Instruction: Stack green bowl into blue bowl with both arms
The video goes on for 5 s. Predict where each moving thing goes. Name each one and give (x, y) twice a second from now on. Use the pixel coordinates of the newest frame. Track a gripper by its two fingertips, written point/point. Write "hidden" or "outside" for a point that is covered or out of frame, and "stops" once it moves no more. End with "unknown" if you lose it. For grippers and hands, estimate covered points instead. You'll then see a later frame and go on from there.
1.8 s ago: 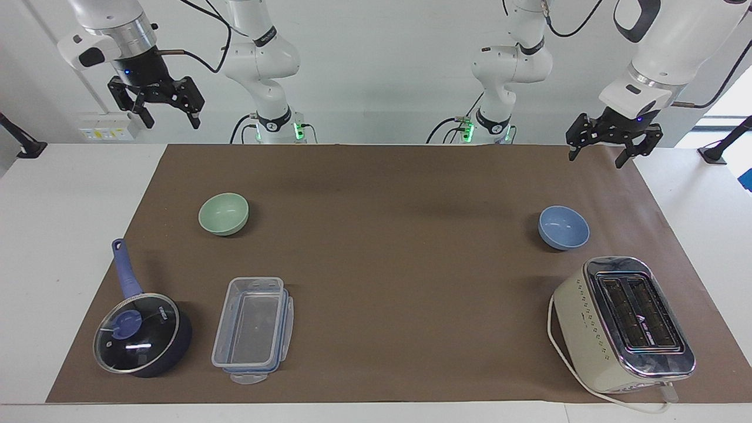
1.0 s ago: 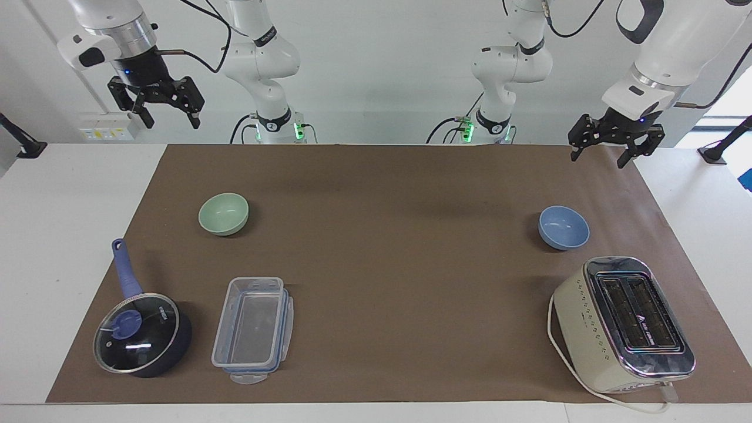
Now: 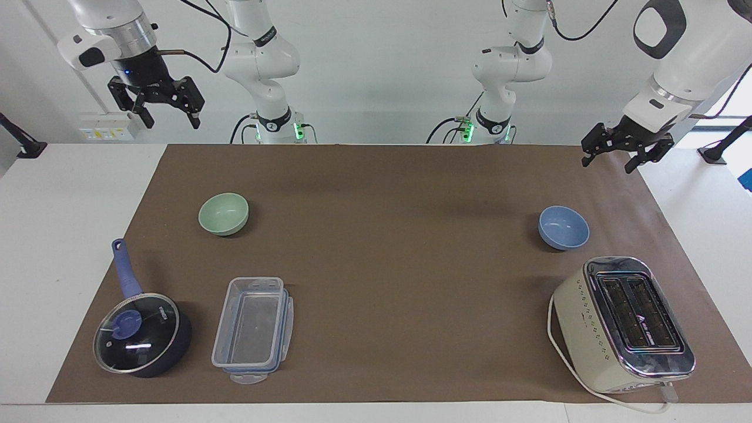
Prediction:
blue bowl: (564, 228) (564, 228) (564, 228) (564, 228) (562, 227) (555, 225) (526, 224) (461, 220) (405, 213) (395, 217) (395, 217)
robot's left gripper: (588, 165)/(628, 170) (594, 185)/(631, 190) (586, 203)/(619, 206) (582, 226)/(603, 227) (584, 227)/(586, 228) (584, 227)/(586, 227) (547, 224)/(548, 225) (482, 222)/(483, 222) (425, 213)/(427, 213) (412, 218)/(425, 218) (425, 216)/(456, 217)
robot's right gripper: (153, 125)/(196, 126) (153, 125)/(196, 126) (153, 125)/(196, 126) (153, 125)/(196, 126) (153, 125)/(196, 126) (153, 125)/(196, 126) (153, 125)/(196, 126) (152, 125)/(195, 126) (151, 125)/(194, 126) (151, 125)/(193, 126) (167, 147)/(207, 147)

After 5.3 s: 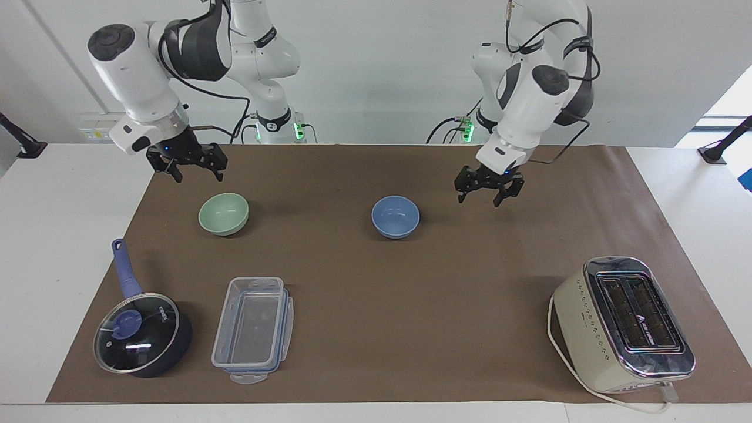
green bowl: (223, 215) (223, 215) (223, 215) (223, 215) (224, 212) (238, 204) (290, 200) (361, 199) (400, 206) stops
robot's left gripper: (465, 200)/(497, 204) (546, 176)/(585, 182) (577, 164)/(619, 170) (575, 161)/(617, 167) (570, 157)/(610, 164) stops
robot's right gripper: (183, 182)/(220, 180) (193, 218)/(227, 213) (186, 223)/(218, 215) (195, 220)/(215, 214) (203, 219)/(205, 218) (207, 211)/(209, 210) (267, 206)/(269, 205) (337, 194)/(339, 194) (376, 204)/(378, 204) (377, 211)/(379, 211) (374, 204)/(376, 204)

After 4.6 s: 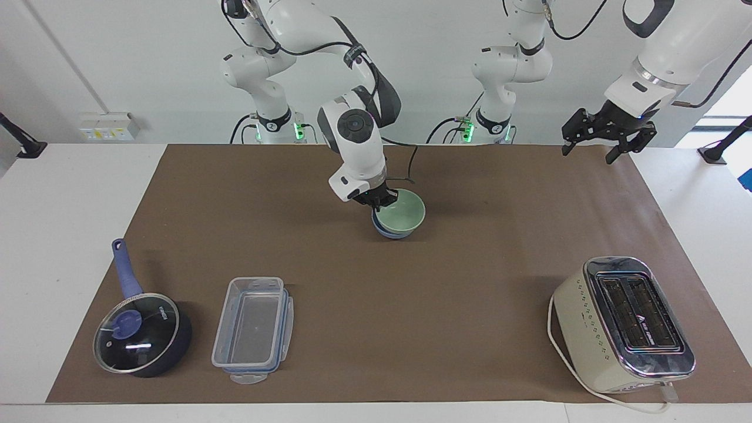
robot's right gripper: (376, 210)/(378, 210) (374, 205)/(375, 205) (375, 208)/(377, 208) (373, 210)/(375, 210) (373, 211)/(374, 211) (373, 210)/(374, 210) (366, 209)/(382, 210) (340, 219)/(373, 218) (297, 207)/(333, 208) (235, 187)/(270, 190) (186, 179)/(222, 185)

